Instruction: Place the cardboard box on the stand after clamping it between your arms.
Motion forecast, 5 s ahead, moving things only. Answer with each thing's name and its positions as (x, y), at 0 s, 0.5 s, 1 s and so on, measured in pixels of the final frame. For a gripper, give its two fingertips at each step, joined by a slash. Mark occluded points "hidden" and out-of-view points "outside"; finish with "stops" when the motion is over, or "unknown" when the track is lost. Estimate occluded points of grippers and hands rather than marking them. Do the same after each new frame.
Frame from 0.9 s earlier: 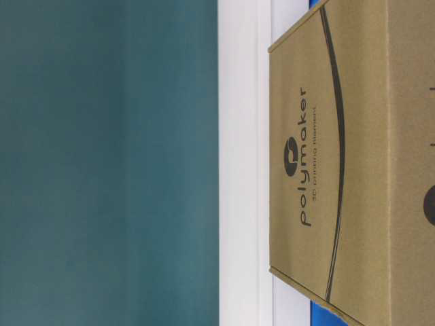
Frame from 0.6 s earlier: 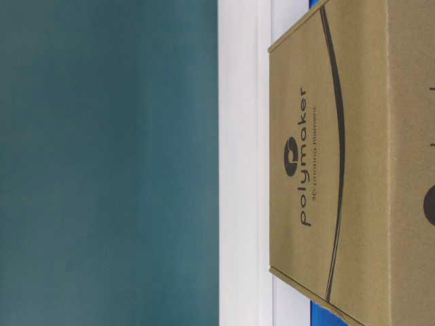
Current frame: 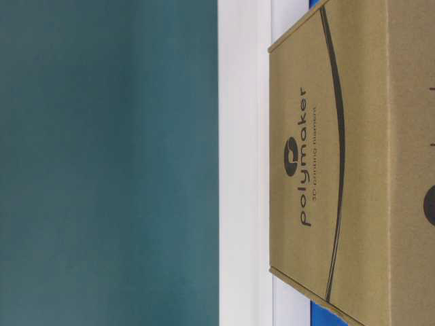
brown cardboard box: (364, 162) (364, 162) (364, 162) (358, 161) (351, 160) (333, 157) (267, 149) (202, 141) (151, 137) (169, 149) (170, 159)
left gripper: outside outside outside outside outside (303, 308)/(288, 292) (244, 301)/(231, 283) (186, 294)/(174, 275) (145, 287)/(134, 267) (181, 283)/(169, 265) (150, 266)/(145, 255)
right gripper: outside outside outside outside outside (308, 15)/(295, 31) (253, 14)/(242, 31) (199, 13)/(188, 32) (158, 15)/(147, 36) (175, 33)/(163, 57) (185, 52)/(175, 68)

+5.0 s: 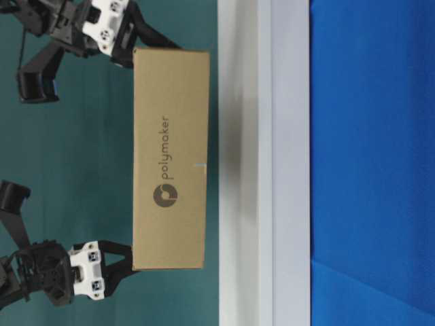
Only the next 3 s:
brown cardboard box: (170, 159) (185, 158) (199, 159) (217, 160) stops
left gripper: (150, 266)/(144, 255) (176, 258)/(171, 247) (191, 261)/(185, 250) (198, 262)/(192, 249) (200, 263)/(194, 251) (192, 272)/(188, 263) (186, 278)/(183, 273)
right gripper: (185, 52)/(175, 68) (189, 60)/(182, 75) (198, 61)/(193, 76) (223, 60)/(214, 75) (225, 59)/(217, 73) (214, 44)/(207, 56) (205, 32)/(198, 41)

